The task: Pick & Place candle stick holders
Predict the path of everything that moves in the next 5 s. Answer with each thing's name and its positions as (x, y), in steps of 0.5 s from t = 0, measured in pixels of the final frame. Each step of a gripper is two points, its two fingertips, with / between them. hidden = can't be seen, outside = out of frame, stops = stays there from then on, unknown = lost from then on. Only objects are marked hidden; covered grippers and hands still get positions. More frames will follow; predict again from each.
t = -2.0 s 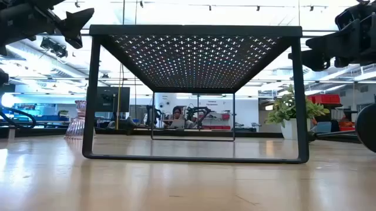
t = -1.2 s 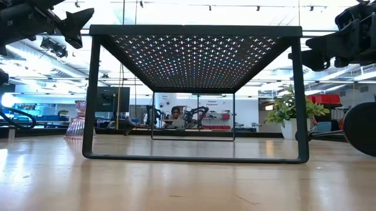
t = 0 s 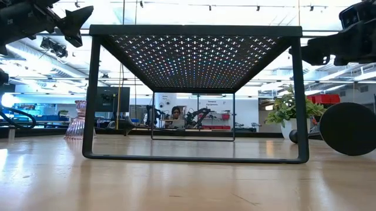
black candlestick holder: (335, 131) (343, 131) (348, 131) (348, 131) (342, 131) (340, 131) (338, 131) (338, 131) (340, 131) (339, 131) (331, 132)
robot's left gripper: (94, 7)/outside (95, 9)/outside (95, 9)/outside (95, 9)/outside (96, 10)/outside (96, 11)/outside (97, 14)/outside stops
robot's right gripper: (304, 45)/(288, 53) (302, 26)/(289, 42) (307, 5)/(290, 35) outside/(292, 30) (287, 38)/(291, 72) (307, 85)/(341, 103) (305, 129)/(333, 135) (293, 133)/(311, 137) (301, 140)/(318, 143) (311, 146)/(314, 147) (308, 146)/(310, 146)

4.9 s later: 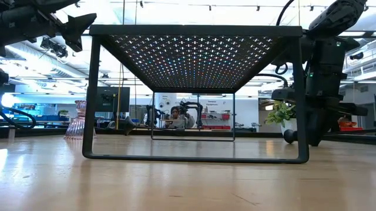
black candlestick holder: (331, 132) (331, 132) (328, 132) (316, 109) (293, 46) (254, 39) (215, 32) (200, 38) (194, 41) stops
robot's left gripper: (97, 15)/outside (97, 15)/outside (97, 15)/outside (97, 15)/outside (97, 15)/outside (97, 15)/outside (99, 19)/(87, 1) (99, 21)/(87, 4) stops
robot's right gripper: (310, 146)/(310, 146) (308, 146)/(309, 146) (307, 146)/(308, 146) (305, 122)/(306, 122) (264, 41)/(264, 42) (227, 2)/(227, 2) (204, 12)/(204, 12) (191, 18)/(191, 18) (185, 23)/(185, 23) (183, 26)/(183, 26) (182, 30)/(182, 30)

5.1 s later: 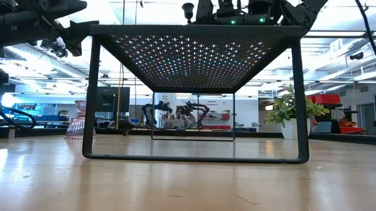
robot's left gripper: (99, 22)/(88, 5) (99, 22)/(88, 5) (99, 19)/(87, 2) (104, 42)/(103, 30) (116, 60)/(122, 58) (137, 88)/(141, 89) (150, 98)/(152, 99) (139, 98)/(141, 99) (132, 92)/(134, 92) (138, 89)/(141, 85) (154, 103)/(157, 102)
robot's right gripper: (182, 32)/(182, 32) (180, 34)/(182, 36) (185, 30)/(189, 34) (203, 24)/(207, 32) (215, 36)/(218, 44) (223, 43)/(226, 53) (229, 36)/(230, 49) (233, 46)/(236, 56) (232, 45)/(234, 55) (232, 45)/(234, 55) (230, 43)/(232, 52)

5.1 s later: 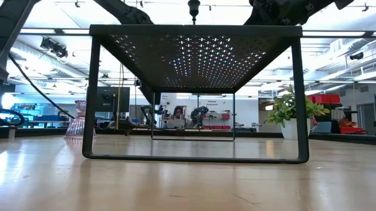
black candlestick holder: (152, 127) (152, 127) (152, 127) (152, 127) (152, 127) (152, 127) (151, 127) (150, 127) (148, 123) (148, 100) (146, 57)
robot's left gripper: (154, 106)/(159, 106) (150, 114)/(155, 116) (146, 113)/(150, 116) (142, 130)/(145, 134) (140, 131)/(142, 135) (142, 123)/(143, 129) (144, 128)/(145, 133) (141, 135)/(141, 135) (137, 132)/(137, 132) (143, 97)/(143, 97) (144, 53)/(144, 53)

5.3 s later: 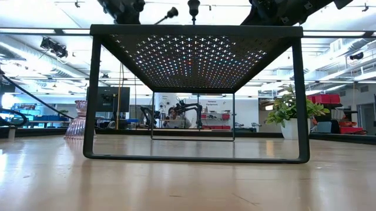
black candlestick holder: (145, 32) (135, 32) (129, 32) (135, 32) (140, 33) (146, 34) (153, 35) (161, 37) (169, 40) (170, 43) (170, 44)
robot's left gripper: (147, 39)/(147, 39) (139, 35)/(139, 35) (138, 35)/(138, 35) (140, 36)/(140, 36) (150, 44)/(150, 44) (157, 47)/(157, 47) (174, 47)/(174, 47) (174, 53)/(174, 53) (177, 58)/(177, 58) (179, 62)/(179, 62) (179, 63)/(179, 60)
robot's right gripper: (228, 40)/(231, 50) (228, 40)/(231, 50) (227, 38)/(230, 48) (225, 34)/(228, 44) stops

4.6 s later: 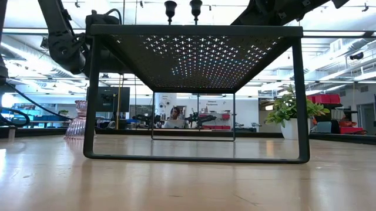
robot's left gripper: (179, 64)/(179, 63) (179, 63)/(179, 59) (176, 57)/(176, 49) (152, 32)/(145, 20) (102, 6)/outside outside outside outside outside outside outside

